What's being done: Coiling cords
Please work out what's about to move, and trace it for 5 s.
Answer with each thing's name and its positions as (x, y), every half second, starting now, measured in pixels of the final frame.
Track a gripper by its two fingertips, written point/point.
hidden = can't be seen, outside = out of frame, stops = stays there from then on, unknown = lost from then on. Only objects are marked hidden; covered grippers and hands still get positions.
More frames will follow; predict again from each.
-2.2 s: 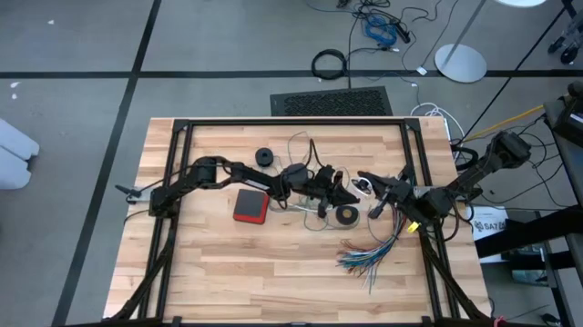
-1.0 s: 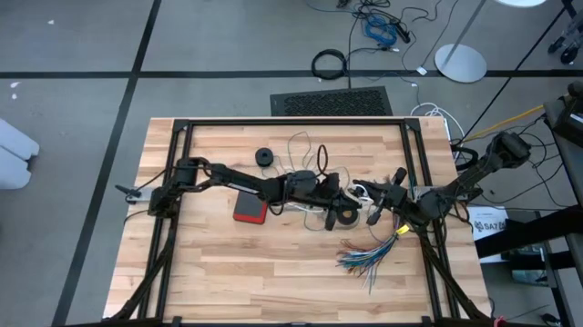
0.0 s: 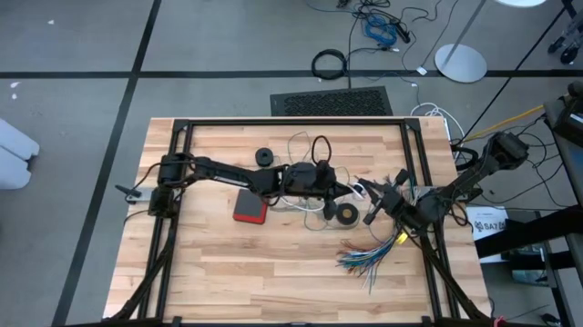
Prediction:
black cable spool: (361, 190) (358, 189) (354, 188) (353, 193) (365, 175) (358, 163) (351, 151) (347, 151) (343, 155) (342, 157) (341, 159)
white cable: (323, 200) (324, 201) (324, 202) (325, 203) (331, 194) (329, 187) (327, 180) (326, 177) stops
robot's left gripper: (352, 187)/(352, 187) (351, 195)/(351, 195) (349, 200)/(349, 200) (348, 203)/(348, 203) (349, 187)/(349, 187) (347, 167)/(347, 167) (342, 156)/(342, 156) (337, 154)/(337, 154) (332, 153)/(332, 153) (330, 153)/(330, 153) (329, 157)/(329, 157)
robot's right gripper: (360, 180)/(360, 180) (361, 177)/(361, 177) (358, 175)/(358, 175) (355, 180)/(355, 180) (368, 165)/(368, 165) (368, 144)/(368, 144) (355, 139)/(355, 139) (350, 142)/(350, 142) (345, 146)/(345, 146) (343, 146)/(343, 146) (340, 149)/(340, 149)

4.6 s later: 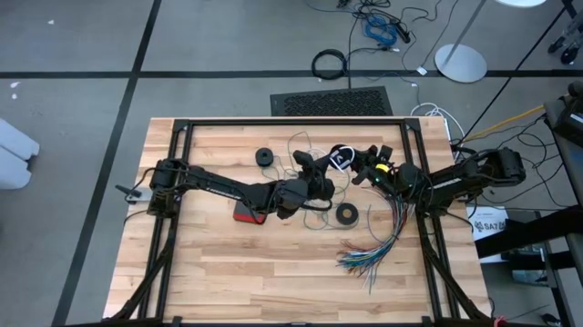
white cable: (323, 174) (323, 174) (322, 173) (322, 173) (321, 175) (321, 181) (322, 184) stops
robot's left gripper: (330, 154)/(330, 154) (328, 156)/(328, 156) (324, 146)/(324, 146) (324, 152)/(324, 152) (325, 164)/(325, 164) (334, 187)/(334, 188) (339, 199)/(339, 200) (346, 198)/(346, 198) (351, 207)/(351, 207) stops
robot's right gripper: (342, 147)/(342, 147) (340, 149)/(340, 149) (341, 150)/(341, 150) (344, 147)/(344, 147) (343, 150)/(343, 150) (346, 149)/(346, 149) (345, 150)/(345, 150) (344, 153)/(344, 153) (343, 155)/(343, 155) (350, 150)/(350, 150) (354, 142)/(354, 142)

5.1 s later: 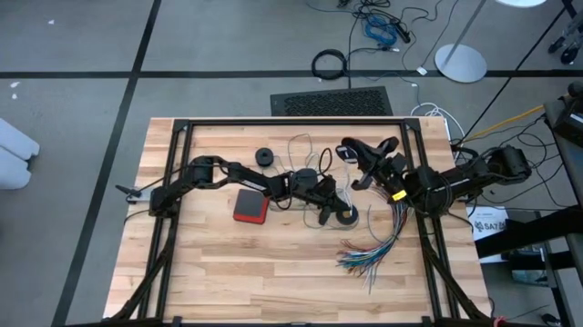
black cable spool: (348, 154) (349, 151) (350, 152) (357, 154) (366, 154) (366, 152) (367, 151) (364, 151) (356, 151) (349, 152) (349, 163)
robot's left gripper: (350, 208)/(350, 208) (351, 210)/(351, 210) (350, 206)/(351, 211) (344, 193)/(345, 203) (347, 169)/(350, 183) (352, 171)/(355, 181) (353, 167)/(356, 175) (354, 169)/(357, 178) (355, 174)/(355, 175) (354, 179)/(354, 179) (347, 176)/(347, 176)
robot's right gripper: (355, 140)/(355, 140) (357, 136)/(357, 136) (356, 136)/(356, 136) (367, 141)/(367, 141) (375, 141)/(375, 141) (377, 138)/(377, 138) (377, 137)/(377, 137) (374, 138)/(374, 138) (366, 137)/(366, 137) (350, 140)/(350, 140) (351, 150)/(351, 150)

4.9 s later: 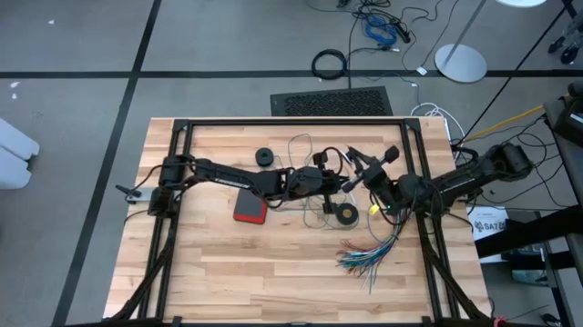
black cable spool: (348, 162) (352, 170) (352, 176) (356, 179) (363, 178) (365, 171) (368, 166) (371, 163) (369, 160) (360, 157) (356, 162)
robot's left gripper: (348, 176)/(348, 176) (346, 176)/(346, 176) (342, 174)/(342, 174) (340, 168)/(340, 168) (353, 174)/(353, 174) (358, 173)/(358, 176) stops
robot's right gripper: (350, 148)/(350, 148) (353, 157)/(353, 157) (353, 164)/(353, 164) (359, 170)/(359, 170) (365, 163)/(365, 163) (369, 155)/(369, 155) (373, 151)/(373, 151) (377, 147)/(377, 147) (377, 146)/(377, 146) (365, 142)/(365, 142) (358, 149)/(358, 149)

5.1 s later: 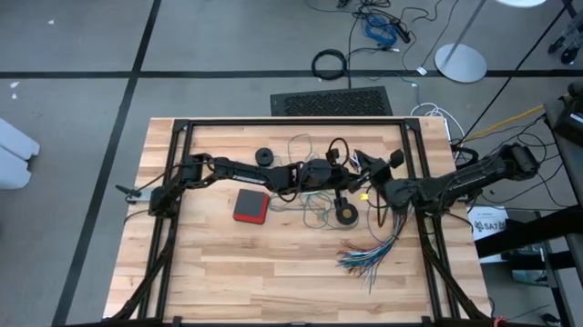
black cable spool: (355, 163) (361, 163) (363, 168) (365, 169) (367, 168) (368, 166) (368, 165) (368, 164) (367, 164) (363, 164) (363, 167)
robot's right gripper: (358, 151)/(358, 151) (364, 150)/(364, 150) (366, 156)/(366, 156) (366, 158)/(366, 158) (372, 155)/(372, 155) (371, 154)/(371, 154) (372, 153)/(372, 153) (370, 152)/(370, 152) stops

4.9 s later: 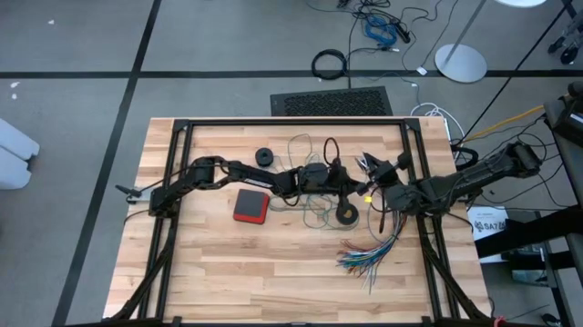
black cable spool: (363, 166) (365, 170) (366, 174) (367, 179) (367, 185) (366, 191) (365, 195) (363, 194) (365, 188) (370, 181) (374, 173)
robot's left gripper: (366, 185)/(366, 185) (368, 187)/(368, 188) (366, 190)/(366, 191) (364, 192)/(364, 193) (363, 194)/(363, 194) (356, 195)/(356, 195) (351, 192)/(351, 192) (352, 193)/(352, 195) (354, 191)/(352, 194) (355, 178)/(354, 182) (354, 172)/(352, 175)
robot's right gripper: (366, 154)/(366, 154) (367, 158)/(367, 158) (366, 162)/(366, 162) (367, 167)/(367, 167) (364, 172)/(364, 172) (363, 179)/(363, 179) (362, 187)/(362, 187) (359, 185)/(359, 185) (363, 176)/(363, 176) (372, 164)/(372, 164) (379, 156)/(379, 156)

